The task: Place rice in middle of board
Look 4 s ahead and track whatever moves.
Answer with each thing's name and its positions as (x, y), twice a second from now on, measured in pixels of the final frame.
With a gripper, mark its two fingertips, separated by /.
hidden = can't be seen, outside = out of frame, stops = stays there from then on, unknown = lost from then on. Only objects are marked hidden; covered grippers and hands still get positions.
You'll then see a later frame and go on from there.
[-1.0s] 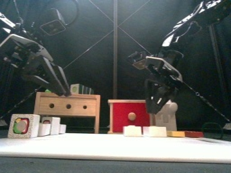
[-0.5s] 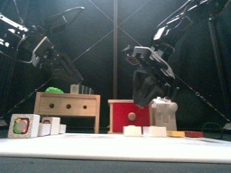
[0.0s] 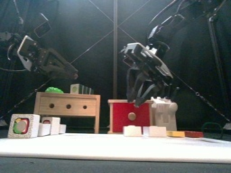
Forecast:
white toy rice block: (132, 131) (132, 131) (132, 131) (132, 131) (132, 131) (132, 131) (130, 130) (124, 126) (115, 122)
left gripper: (76, 78)/(77, 73) (73, 82)/(74, 77) (71, 84)/(73, 79) (70, 87)/(72, 82) (68, 87)/(70, 82) (67, 87)/(69, 81) (67, 86)/(69, 80) (66, 83)/(68, 76) (64, 78)/(66, 71)
right gripper: (130, 102)/(137, 107) (122, 107)/(133, 113) (121, 109)/(140, 116) (120, 110)/(139, 117) (119, 117)/(140, 123) (120, 125)/(140, 128) (119, 128)/(138, 128) (114, 123)/(132, 124) (105, 117)/(125, 120)

